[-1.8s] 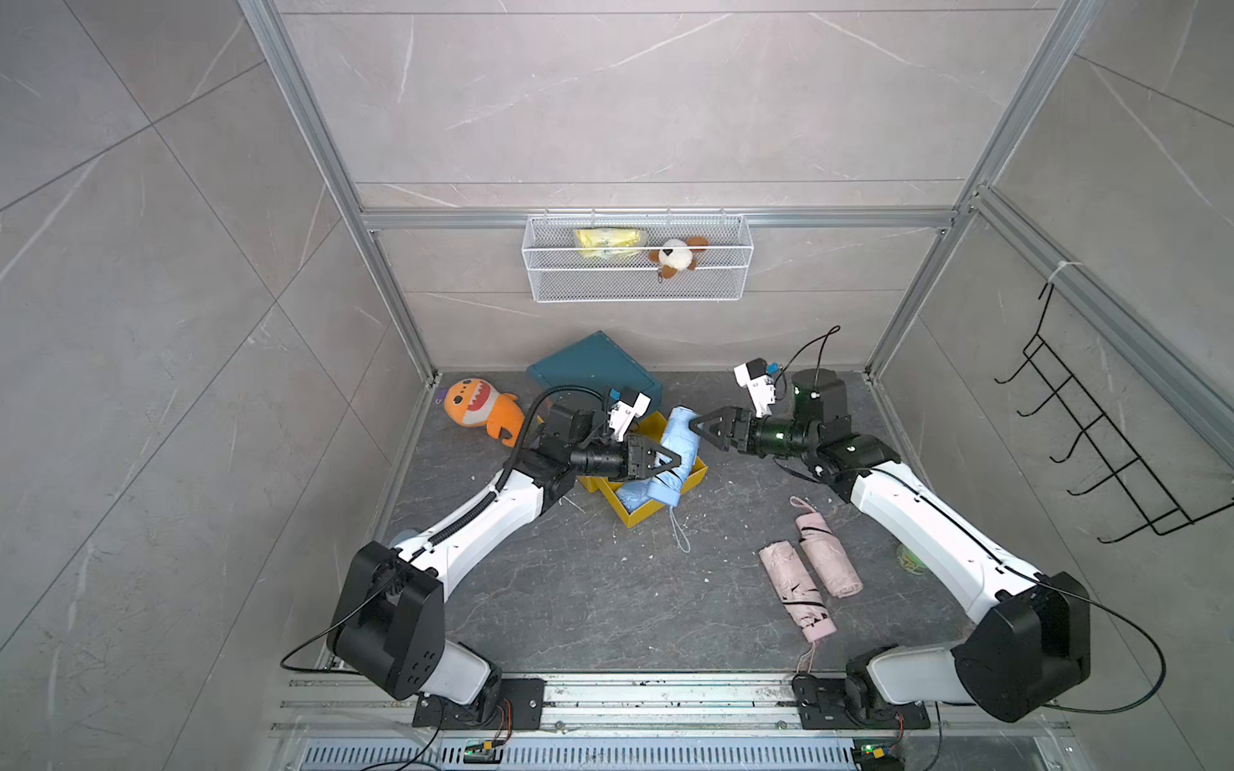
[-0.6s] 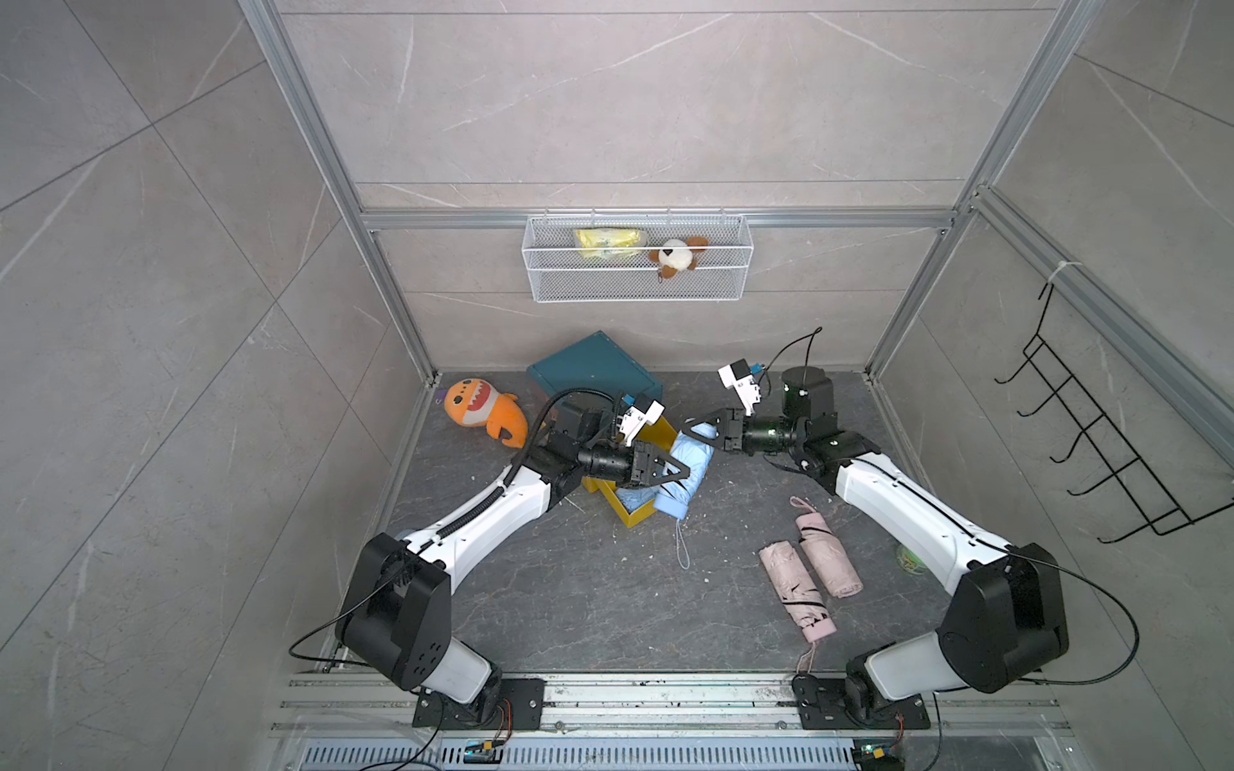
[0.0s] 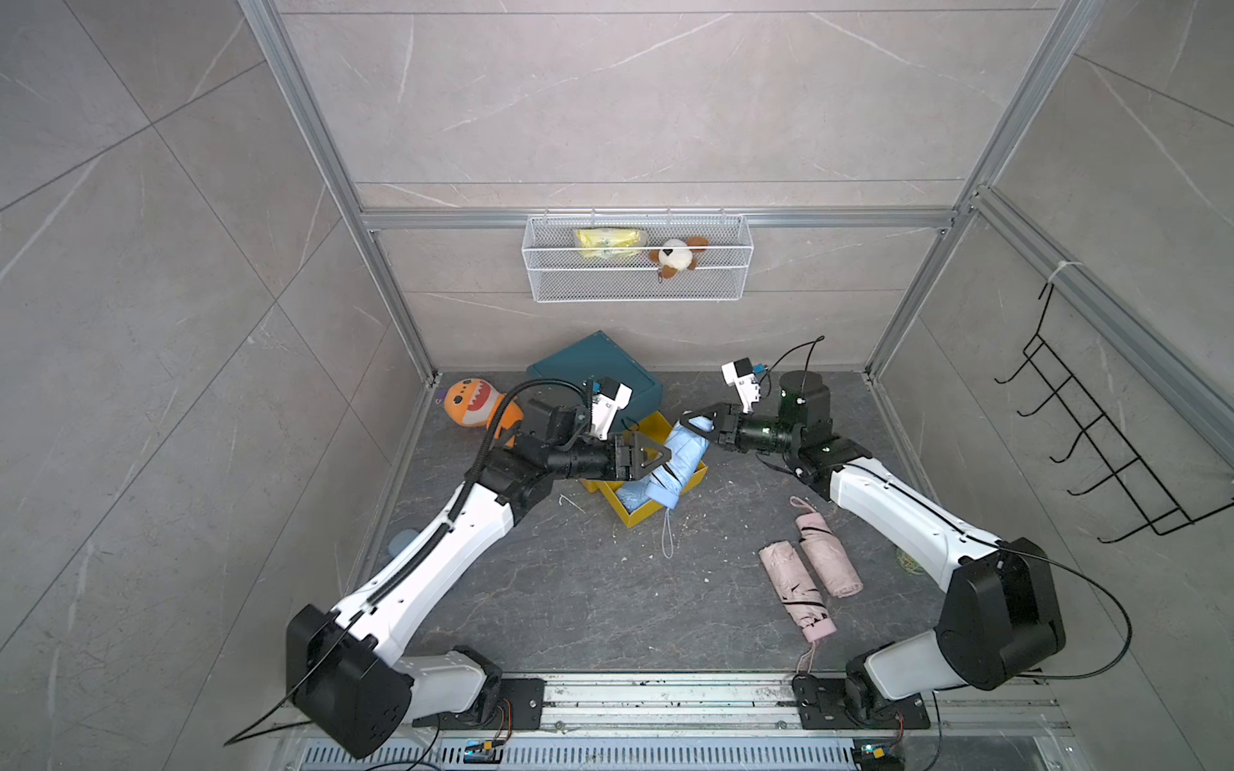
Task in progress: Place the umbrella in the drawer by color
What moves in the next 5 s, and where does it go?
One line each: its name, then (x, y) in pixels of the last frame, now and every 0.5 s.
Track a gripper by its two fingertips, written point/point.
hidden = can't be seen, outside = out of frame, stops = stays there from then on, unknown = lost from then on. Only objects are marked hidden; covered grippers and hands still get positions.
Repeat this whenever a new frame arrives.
light blue folded umbrella: (677, 465) (659, 447) (646, 447) (639, 450) stops
robot's left gripper: (648, 456)/(670, 456) (596, 471)/(627, 471) (592, 483)/(624, 482) (593, 481)/(625, 481) (592, 481)/(624, 480) (566, 461)/(605, 454) (544, 445)/(583, 430) (545, 420)/(581, 402) (553, 414)/(584, 396) stops
robot's right gripper: (681, 420)/(686, 423) (673, 410)/(680, 415) (666, 415)/(674, 420) (649, 420)/(658, 425) (653, 412)/(678, 423) (671, 397)/(703, 404) (682, 432)/(715, 431) (670, 499)/(702, 488) (658, 517)/(686, 506) (656, 506)/(676, 500) (665, 501)/(670, 500)

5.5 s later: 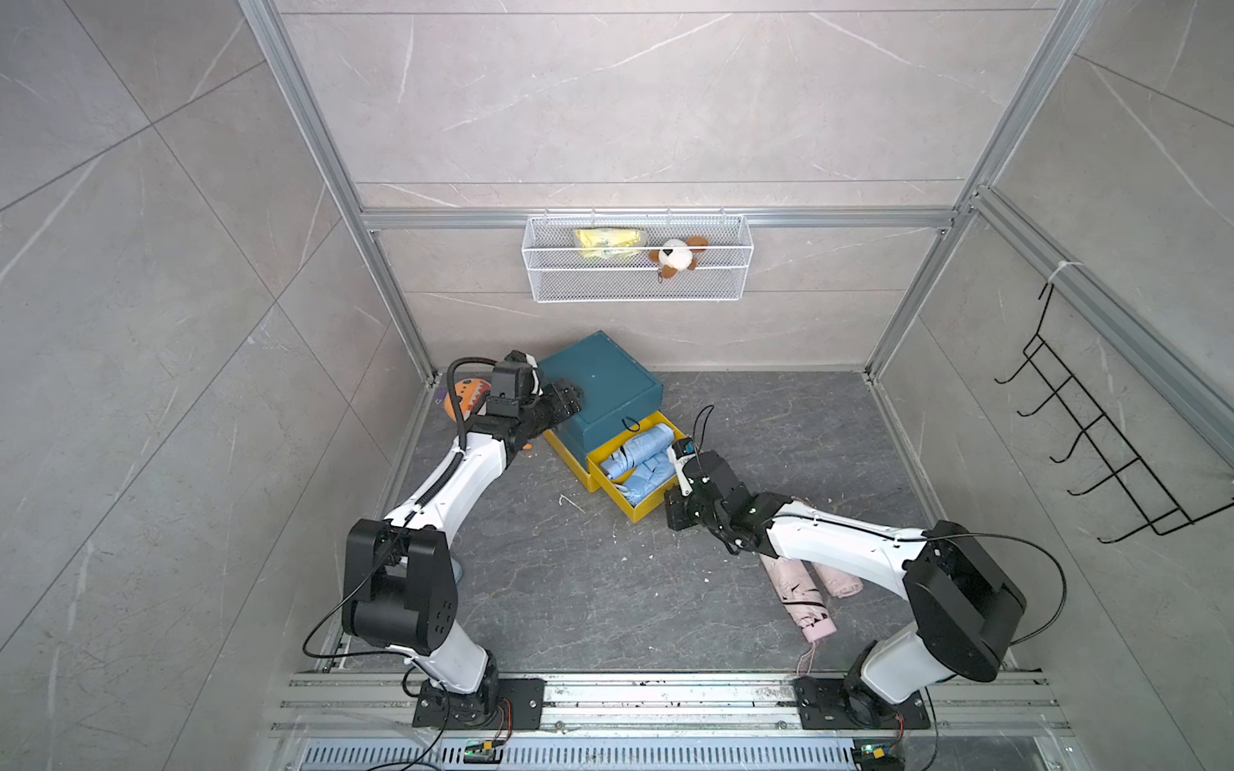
second light blue folded umbrella: (648, 476) (633, 458) (623, 446) (615, 439) hidden hidden hidden hidden hidden hidden hidden
yellow middle drawer: (642, 468) (629, 454) (621, 443) (616, 436) stops
yellow bottom drawer: hidden hidden (613, 455) (613, 455) (613, 455) (613, 455) (613, 455) (613, 455) (613, 455) (618, 458) (634, 472)
robot's right gripper: (666, 496)/(667, 495) (649, 480)/(650, 479) (633, 463)/(634, 462) (628, 452)/(629, 452) (619, 440)/(630, 441) (638, 440)/(658, 442) (641, 463)/(658, 468) (624, 462)/(637, 467) (624, 461)/(629, 464) (633, 471)/(634, 472) (657, 499)/(658, 500)

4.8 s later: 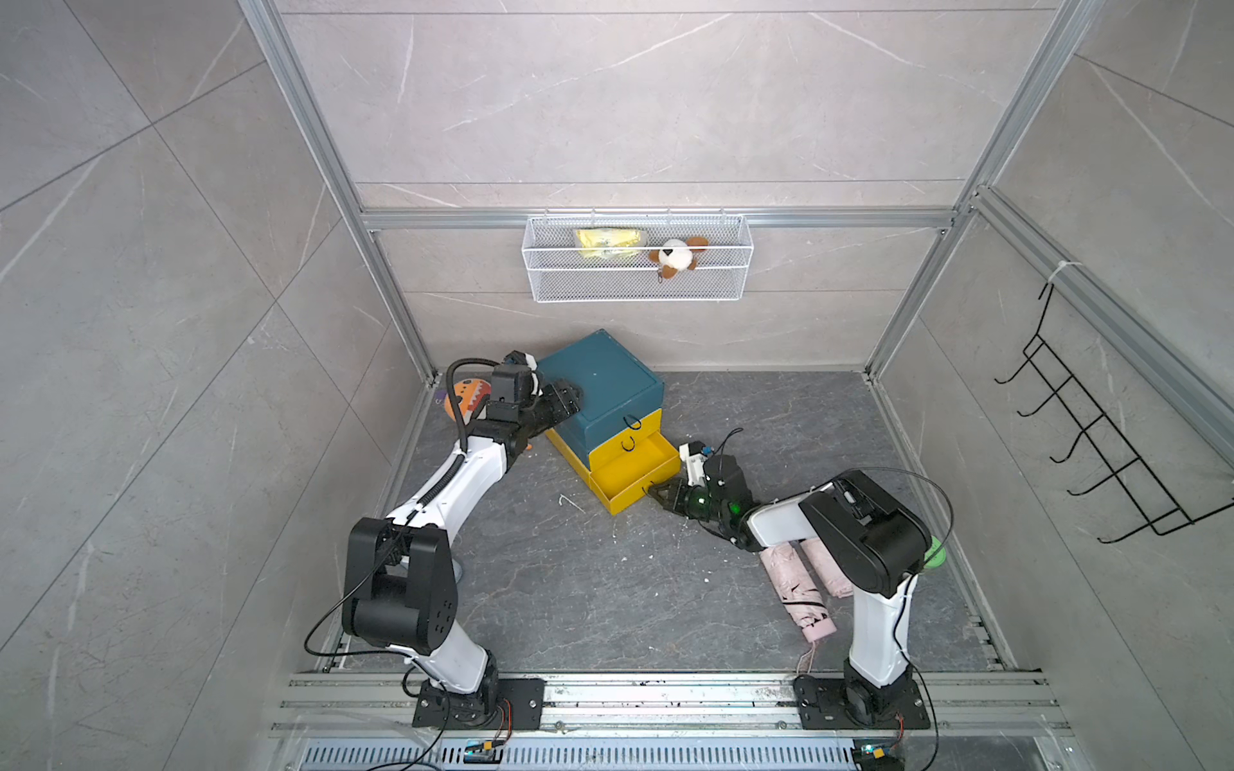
pink umbrella with black stripes: (796, 590) (796, 590) (796, 590) (796, 590) (796, 590) (796, 590) (796, 590) (796, 590) (796, 590) (795, 591) (774, 578)
robot's left gripper: (557, 409)/(582, 393) (557, 409)/(582, 393) (556, 410)/(582, 394) (552, 418)/(581, 401) (544, 427)/(577, 410) (593, 435)/(632, 431) (640, 508)/(677, 515) stops
robot's right gripper: (649, 490)/(651, 491) (666, 510)/(668, 510) (665, 512)/(674, 515) (672, 500)/(692, 503) (678, 488)/(713, 487) (707, 463)/(753, 461) (754, 527)/(807, 526) (754, 554)/(807, 554) (754, 564)/(806, 567) (753, 567)/(804, 570) (753, 555)/(778, 555)

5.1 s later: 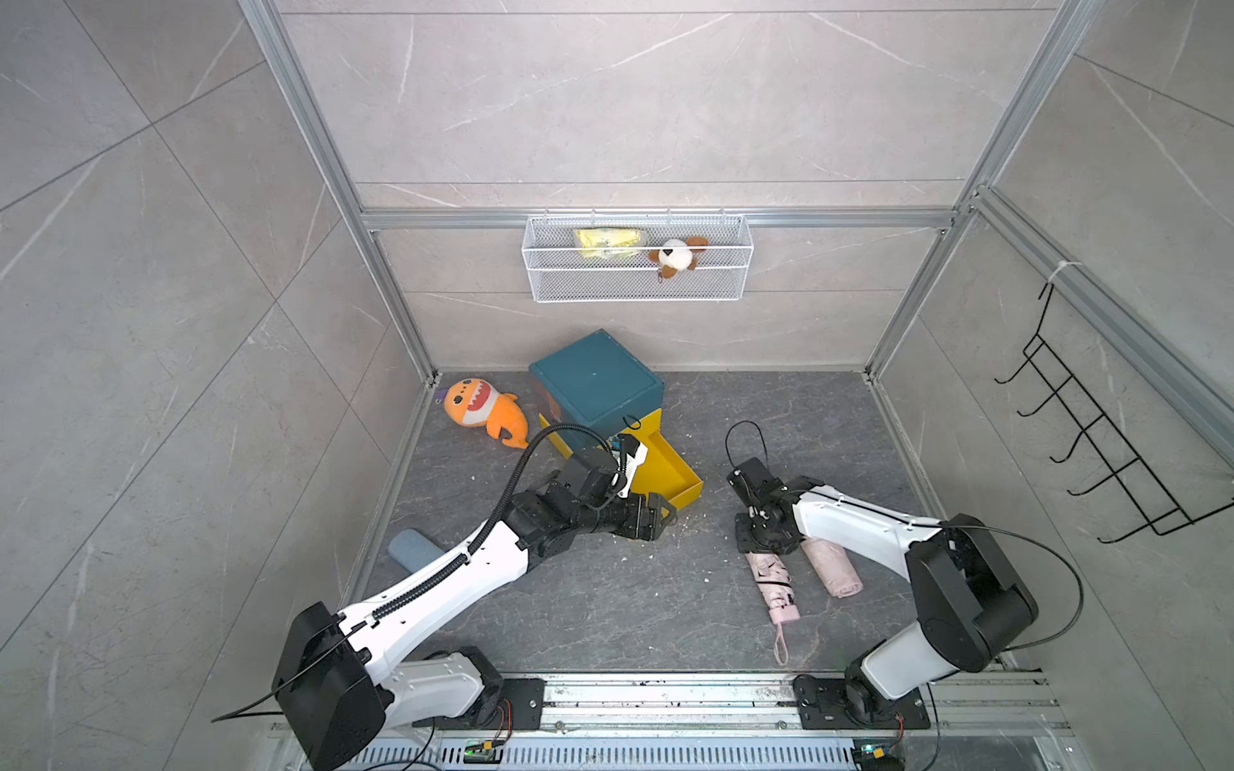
pink umbrella with black stripes: (769, 574) (740, 542) (741, 541) (741, 527) (724, 504) (702, 488) (698, 486) (690, 484) (682, 484) (688, 479) (692, 480)
robot's left gripper: (638, 504)/(674, 512) (636, 504)/(672, 511) (636, 506)/(673, 513) (633, 500)/(670, 507) (657, 482)/(693, 489) (676, 472)/(712, 480) (688, 482)/(718, 488) (692, 485)/(705, 488) (679, 494)/(689, 496) (694, 487)/(702, 489) (696, 491)/(703, 493)
robot's right gripper: (744, 543)/(769, 543) (711, 515)/(744, 515) (715, 514)/(738, 513) (721, 491)/(743, 491) (696, 449)/(715, 452) (684, 440)/(701, 446) (681, 437)/(697, 443) (678, 432)/(707, 443) (715, 434)/(745, 443) (706, 455)/(726, 460) (696, 445)/(711, 453)

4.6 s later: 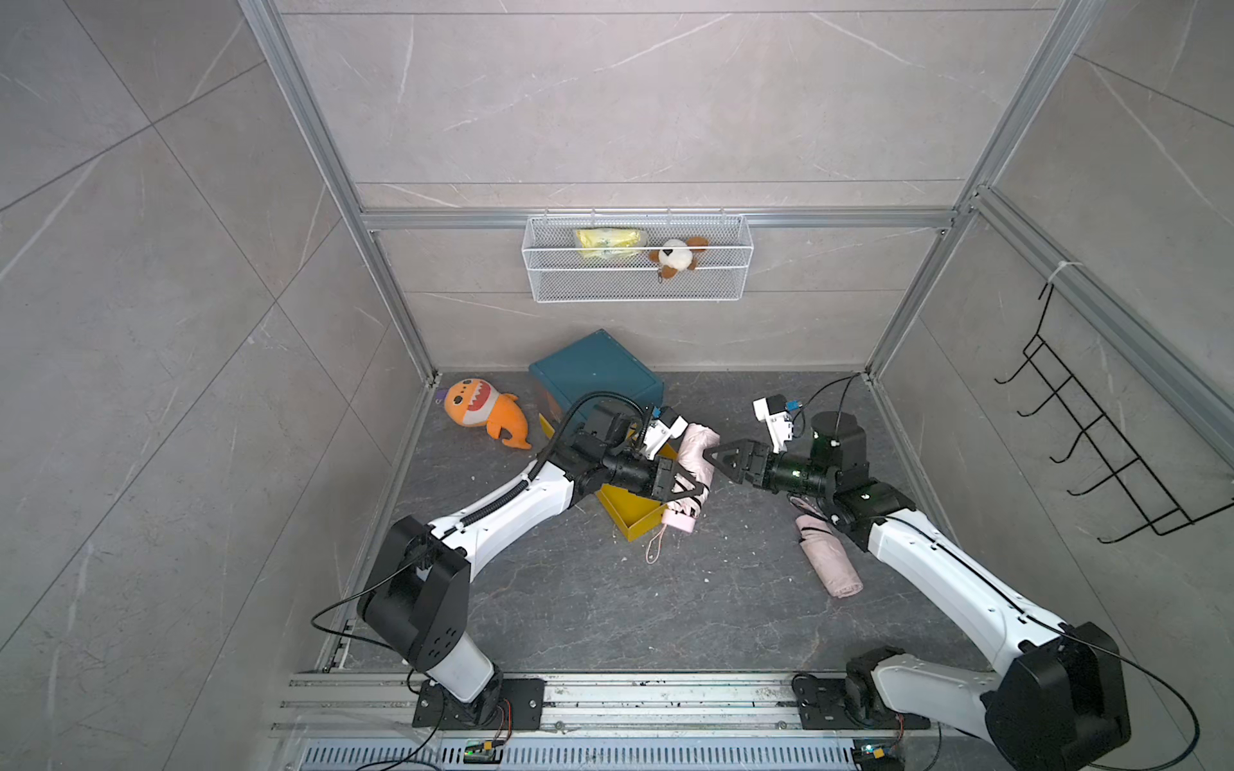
pink umbrella with black stripes: (690, 478) (692, 480) (694, 484) (696, 492) (694, 473) (674, 454) (652, 461) (648, 476) (649, 491) stops
robot's left gripper: (694, 489)/(702, 490) (696, 492)/(704, 493) (696, 495)/(704, 496) (684, 483)/(704, 486) (626, 456)/(660, 461) (594, 488)/(631, 491) (592, 499)/(629, 500) (593, 500)/(629, 501) (594, 499)/(631, 500) (595, 500)/(632, 500) (604, 501)/(640, 502)
robot's right gripper: (704, 453)/(723, 460) (695, 444)/(709, 452) (695, 448)/(700, 452) (696, 456)/(701, 460) (703, 435)/(711, 440) (682, 422)/(692, 426) (665, 431)/(676, 435) (652, 448)/(663, 452) (654, 464)/(674, 472) (663, 447)/(691, 458) (665, 450)/(705, 453)

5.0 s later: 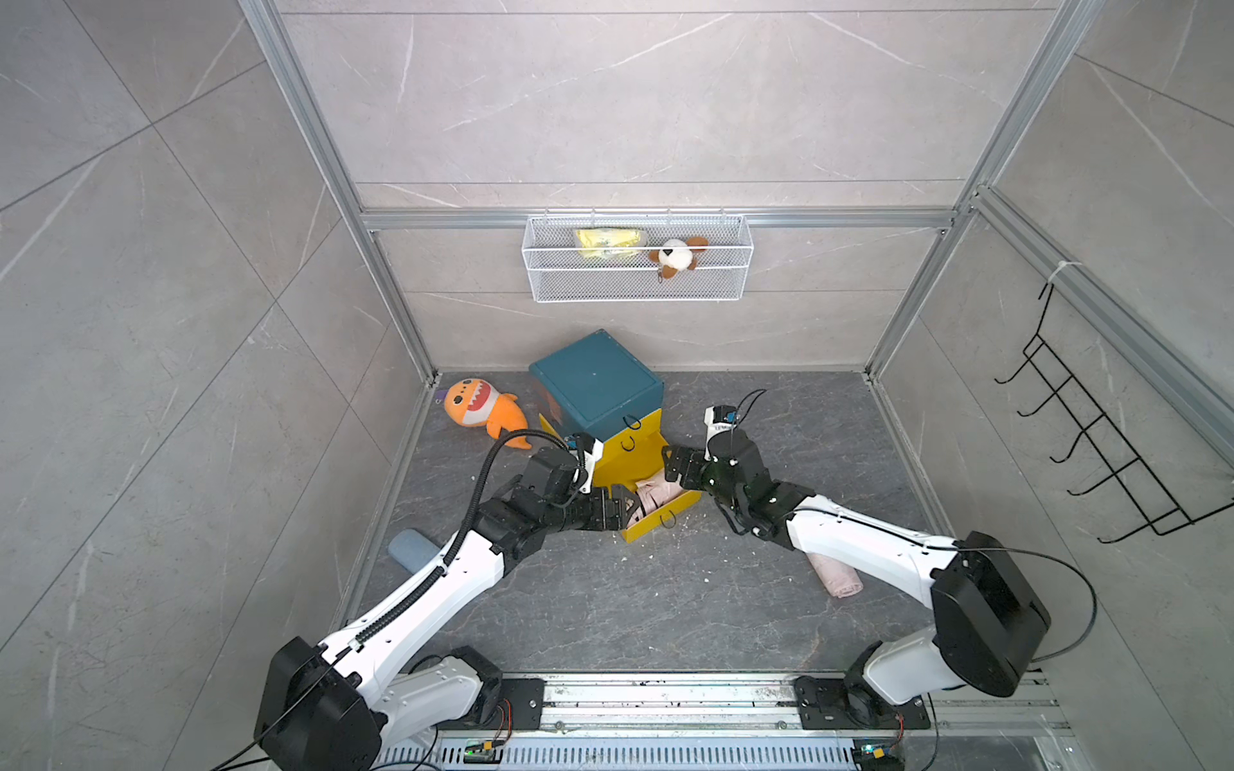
pink folded umbrella: (829, 555) (829, 555) (829, 555) (824, 554) (814, 552) (798, 547) (779, 542) (737, 513) (694, 483) (651, 453) (646, 449)
robot's left gripper: (603, 501)/(639, 502) (633, 487)/(668, 489) (664, 499)/(699, 504) (674, 495)/(707, 500) (673, 498)/(706, 503) (672, 497)/(705, 502) (657, 499)/(691, 505) (636, 493)/(673, 497) (646, 483)/(682, 488) (646, 481)/(676, 484) (651, 481)/(666, 482)
robot's right gripper: (664, 450)/(703, 454) (715, 478)/(762, 479) (770, 514)/(821, 524) (797, 528)/(847, 546) (784, 532)/(831, 553) (778, 538)/(813, 551) (766, 535)/(787, 542) (694, 457)/(714, 460) (649, 445)/(668, 448) (640, 444)/(658, 448) (636, 442)/(659, 448)

